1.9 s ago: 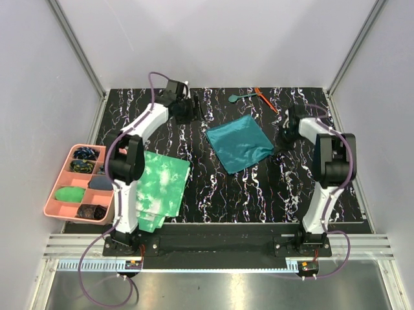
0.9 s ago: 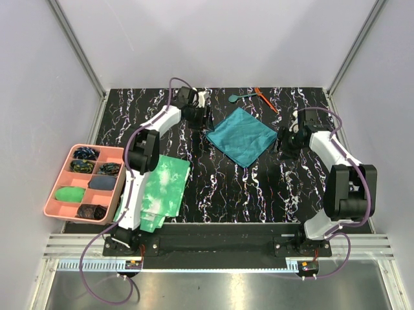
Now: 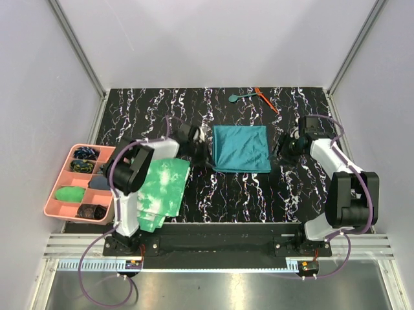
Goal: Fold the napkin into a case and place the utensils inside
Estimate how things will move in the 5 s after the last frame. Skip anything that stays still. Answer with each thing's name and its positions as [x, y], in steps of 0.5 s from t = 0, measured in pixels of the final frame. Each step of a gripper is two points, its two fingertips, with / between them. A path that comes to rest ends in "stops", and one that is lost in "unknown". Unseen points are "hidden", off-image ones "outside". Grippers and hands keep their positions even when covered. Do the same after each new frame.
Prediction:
teal napkin: [241, 149] [241, 158] [241, 163] [241, 163] [241, 163] [241, 163] [240, 162] [237, 161] stops
robot's left gripper: [216, 167]/[216, 167] [213, 182]/[224, 178] [203, 157]/[210, 154] [205, 157]/[209, 155] [206, 156]/[209, 154] [204, 155]/[208, 152] [205, 153]/[208, 151] [204, 149]/[204, 148] [202, 144]/[203, 143] [190, 141]/[198, 138] [198, 138]/[206, 140]
robot's right gripper: [269, 159]/[278, 164] [250, 167]/[259, 171] [233, 174]/[239, 176] [230, 176]/[235, 178] [229, 176]/[234, 178] [229, 176]/[234, 178] [228, 177]/[233, 178] [226, 180]/[231, 181] [224, 180]/[229, 181] [251, 162]/[262, 166] [261, 163]/[272, 167]

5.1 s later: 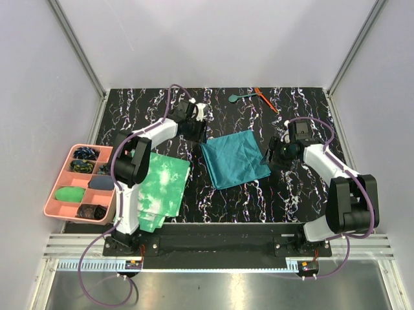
robot's left gripper: [198, 140]/[206, 142] [201, 141]/[205, 142] [202, 143]/[206, 145] [198, 142]/[204, 144] [194, 143]/[202, 144] [197, 145]/[200, 146] [206, 149]/[206, 149] [209, 155]/[211, 155] [200, 148]/[205, 148] [204, 151]/[206, 151] [214, 175]/[220, 175]
robot's right gripper: [261, 163]/[272, 167] [261, 165]/[271, 169] [260, 165]/[270, 169] [260, 167]/[270, 171] [262, 172]/[272, 176] [264, 172]/[270, 175] [268, 170]/[275, 173] [275, 170]/[280, 173] stops

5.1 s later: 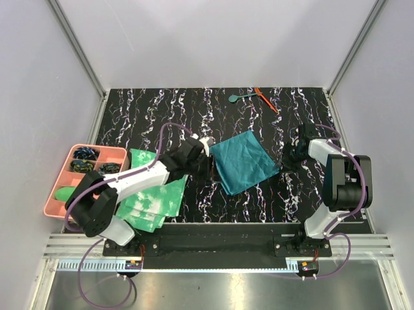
teal napkin: [241, 163] [241, 163] [241, 165] [242, 167] [242, 169] [243, 169] [243, 170] [241, 157] [239, 151] [240, 157] [242, 166]
robot's left gripper: [215, 180]/[221, 180] [219, 187]/[227, 187] [221, 191]/[231, 190] [220, 194]/[228, 191] [220, 197]/[226, 195] [224, 197]/[224, 197] [226, 170]/[226, 170] [214, 110]/[214, 110] [213, 108]/[213, 108] [217, 134]/[217, 134] [227, 171]/[227, 171]
robot's right gripper: [275, 168]/[280, 171] [275, 168]/[277, 169] [275, 177]/[275, 177] [272, 181]/[272, 181] [272, 181]/[272, 181] [271, 181]/[271, 181] [273, 165]/[273, 165] [267, 112]/[267, 112] [262, 98]/[262, 98] [263, 128]/[263, 128] [265, 161]/[265, 161]

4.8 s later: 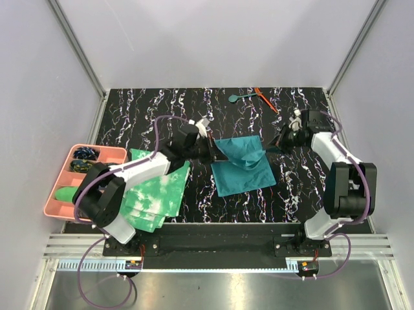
robot's left gripper: [227, 159]/[227, 159] [221, 183]/[221, 183] [221, 189]/[221, 189] [222, 192]/[222, 192] [213, 195]/[220, 193] [224, 177]/[225, 176] [214, 179]/[217, 177] [215, 134]/[216, 134] [218, 150]/[218, 150] [217, 159]/[217, 159] [217, 159]/[217, 159]
robot's right gripper: [264, 150]/[264, 150] [266, 169]/[266, 169] [269, 175]/[269, 175] [270, 178]/[270, 178] [269, 176]/[275, 180] [270, 172]/[273, 175] [270, 176]/[273, 178] [267, 165]/[271, 168] [274, 174]/[278, 177] [276, 179]/[279, 181] [277, 181]/[277, 181]

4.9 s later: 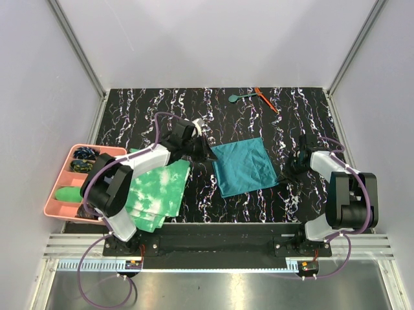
robot's left gripper: [217, 159]/[217, 159] [227, 170]/[227, 170] [221, 189]/[222, 189] [223, 191]/[223, 191] [222, 193]/[223, 193] [223, 193]/[223, 192] [223, 193]/[223, 193] [221, 190]/[221, 190] [230, 170]/[231, 170] [234, 178]/[235, 178] [232, 181]/[233, 181]
robot's right gripper: [277, 181]/[277, 181] [252, 161]/[252, 161] [230, 153]/[230, 153] [228, 152]/[228, 152] [225, 148]/[225, 148] [221, 151]/[221, 151] [220, 151]/[220, 151] [219, 148]/[220, 149] [232, 133]/[237, 136] [252, 142]/[252, 142] [252, 145]/[252, 145]

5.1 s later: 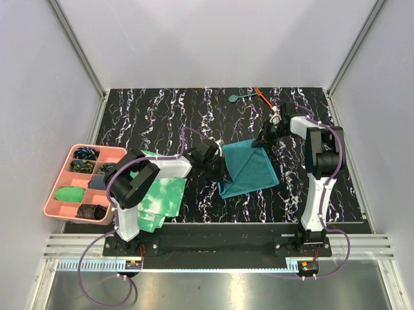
robot's left gripper: [232, 181]/[232, 181] [230, 184]/[230, 184] [216, 153]/[221, 152] [217, 145]/[221, 144] [217, 147]/[220, 147] [218, 147]/[220, 147] [218, 149]/[218, 149] [216, 147]/[216, 147] [213, 149]/[213, 149] stops
robot's right gripper: [253, 146]/[253, 146] [253, 142]/[253, 142] [259, 132]/[262, 135] [263, 150]/[263, 150] [261, 152]/[261, 152] [261, 152]/[261, 152] [261, 152]/[261, 152] [261, 151]/[261, 151] [260, 151]/[260, 151] [255, 135]/[255, 135] [250, 140]/[250, 140]

